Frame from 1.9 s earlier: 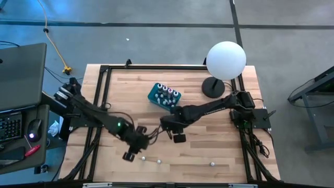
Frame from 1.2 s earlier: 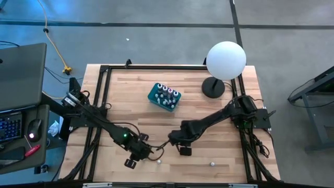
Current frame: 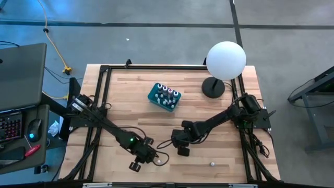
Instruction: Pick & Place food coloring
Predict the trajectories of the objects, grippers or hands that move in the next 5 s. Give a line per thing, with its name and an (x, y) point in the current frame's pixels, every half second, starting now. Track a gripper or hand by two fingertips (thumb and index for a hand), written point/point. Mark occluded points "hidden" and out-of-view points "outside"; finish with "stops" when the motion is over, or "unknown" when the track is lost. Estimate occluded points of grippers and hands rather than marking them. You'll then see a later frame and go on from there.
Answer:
robot's left gripper: (148, 159)/(147, 161) (156, 137)/(155, 139) (160, 107)/(159, 109) (164, 97)/(163, 99) (163, 98)/(162, 101) (163, 91)/(162, 96) (166, 87)/(166, 93) (167, 89)/(167, 95) stops
robot's right gripper: (180, 141)/(180, 140) (191, 140)/(192, 139) (198, 120)/(198, 119) (190, 116)/(190, 115) (184, 113)/(184, 112) (179, 123)/(179, 118) (195, 151)/(195, 144) (209, 169)/(210, 163) (214, 165)/(214, 159) stops

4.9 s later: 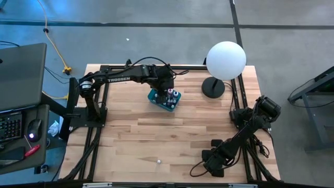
robot's left gripper: (168, 90)/(168, 95) (168, 90)/(168, 95) (168, 90)/(168, 95) (162, 88)/(162, 94) (146, 90)/(146, 96) (138, 89)/(139, 95) (136, 102)/(138, 106) (139, 100)/(141, 105) (147, 108)/(147, 113) (148, 123)/(148, 128) (153, 142)/(152, 148)
robot's right gripper: (213, 163)/(213, 159) (211, 163)/(211, 157) (209, 161)/(210, 156) (205, 158)/(206, 155) (182, 118)/(182, 116) (176, 101)/(177, 99) (168, 103)/(168, 101) (169, 105)/(169, 101) (170, 105)/(170, 100) (181, 113)/(181, 109) (179, 130)/(179, 129)

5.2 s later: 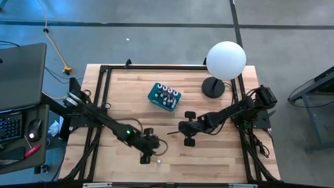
robot's left gripper: (157, 146)/(156, 152) (160, 157)/(159, 164) (161, 156)/(160, 163) (160, 166)/(158, 173) (157, 165)/(156, 172) (157, 165)/(156, 172) (156, 166)/(155, 173) (156, 166)/(155, 172) (157, 165)/(156, 171) (157, 167)/(156, 172) (162, 155)/(162, 158)

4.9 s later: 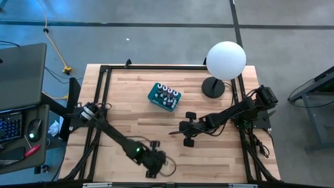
robot's left gripper: (161, 162)/(161, 164) (169, 122)/(169, 124) (170, 102)/(170, 104) (168, 101)/(168, 104) (164, 95)/(164, 102) (142, 87)/(143, 94) (136, 97)/(136, 104) (136, 99)/(137, 106) (137, 103)/(137, 109) (136, 106)/(136, 113) (136, 105)/(136, 112)
robot's right gripper: (180, 131)/(180, 131) (199, 119)/(199, 119) (204, 101)/(204, 101) (202, 96)/(202, 96) (201, 96)/(201, 96) (206, 94)/(206, 94) (207, 114)/(207, 114) (212, 115)/(212, 115) stops

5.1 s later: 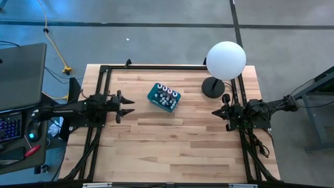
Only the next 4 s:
human hand: outside outside outside outside outside (0, 158)/(4, 155) (24, 124)/(34, 123) (27, 130)/(33, 123) (27, 130)/(33, 123)

